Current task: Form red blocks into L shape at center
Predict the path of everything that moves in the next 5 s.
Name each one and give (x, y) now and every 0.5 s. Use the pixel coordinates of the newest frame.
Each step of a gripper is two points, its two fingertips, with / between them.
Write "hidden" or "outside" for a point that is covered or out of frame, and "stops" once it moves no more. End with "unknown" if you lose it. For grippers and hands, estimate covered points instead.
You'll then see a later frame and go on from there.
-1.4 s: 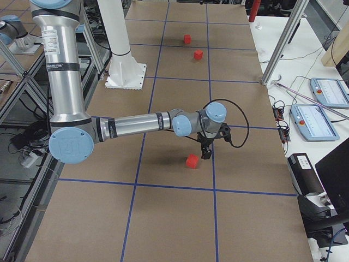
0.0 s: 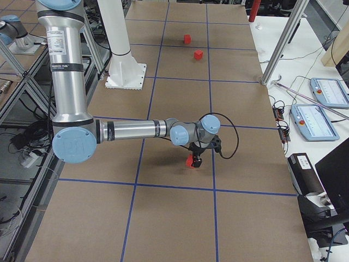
red cube: (192, 161) (191, 161) (196, 156) (201, 151) (207, 127) (202, 101) (195, 77) (192, 72) (190, 74) (189, 76) (189, 77)
robot's right gripper: (190, 150)/(193, 165) (192, 153)/(193, 166) (192, 157)/(192, 165) (200, 147)/(201, 156) (209, 121)/(208, 129) (206, 92)/(205, 99) (196, 73)/(194, 79) (193, 69)/(192, 74) (191, 71)/(189, 76) stops

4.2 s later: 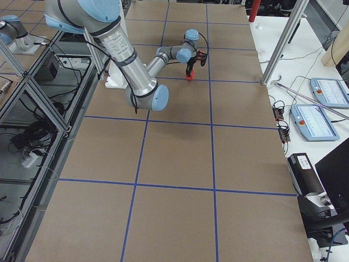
red cube: (198, 55) (198, 55) (198, 55) (198, 55) (198, 55) (198, 55) (198, 55) (198, 55) (199, 55) (203, 58) (201, 63)
robot's left gripper: outside/(199, 1) outside/(199, 1) outside/(201, 1) (201, 9)/(204, 13) (195, 30)/(201, 33) (192, 42)/(199, 45) (195, 46)/(202, 50) (195, 49)/(202, 54) (196, 52)/(202, 55) (202, 55)/(206, 58) (202, 61)/(203, 64)
robot's right gripper: (190, 71)/(189, 76) (190, 72)/(188, 77) (191, 67)/(188, 76) (201, 73)/(198, 83) (208, 91)/(206, 103) (208, 97)/(206, 110) stops

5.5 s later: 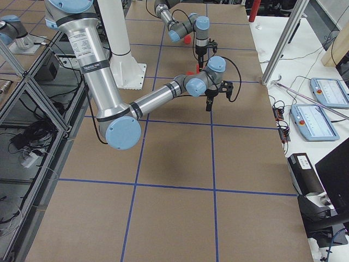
red cube: (200, 69) (198, 72) (196, 75) stops
robot's left gripper: (200, 66)/(200, 70) (199, 70)/(199, 74) (197, 72)/(197, 77) (196, 73)/(196, 77) (197, 72)/(197, 77) (197, 72)/(197, 77) (197, 72)/(197, 77) (197, 72)/(197, 77) (200, 64)/(200, 72) (195, 41)/(193, 48) (189, 27)/(188, 34)

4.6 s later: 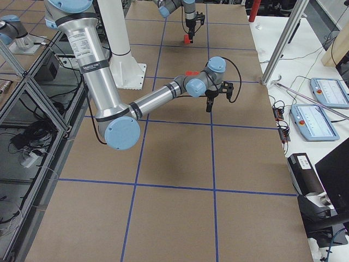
red cube: (187, 39) (187, 39) (187, 39) (187, 39) (187, 39) (187, 39) (193, 40) (199, 46) (202, 54) (204, 62) (203, 66)
robot's left gripper: (193, 35)/(191, 42) (188, 26)/(187, 33) (187, 29)/(188, 35) (188, 32)/(190, 38) (189, 36)/(191, 39) (188, 37)/(189, 40) (197, 37)/(199, 40) (201, 41)/(204, 45) (204, 52)/(210, 54) (203, 60)/(210, 61) (198, 64)/(205, 64)

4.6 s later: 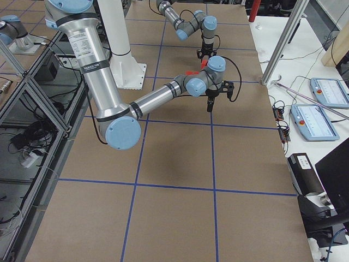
red cube: (205, 64) (202, 66) (200, 69) (197, 71) stops
robot's left gripper: (202, 61)/(209, 61) (196, 65)/(203, 65) (194, 67)/(201, 67) stops

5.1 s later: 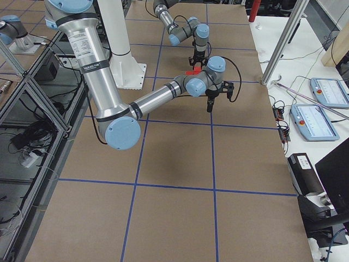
robot's left gripper: (194, 68)/(200, 68) (194, 68)/(201, 68) (191, 67)/(203, 67) (192, 66)/(204, 66) (190, 66)/(202, 66) (188, 65)/(199, 66) (184, 66)/(195, 67) stops

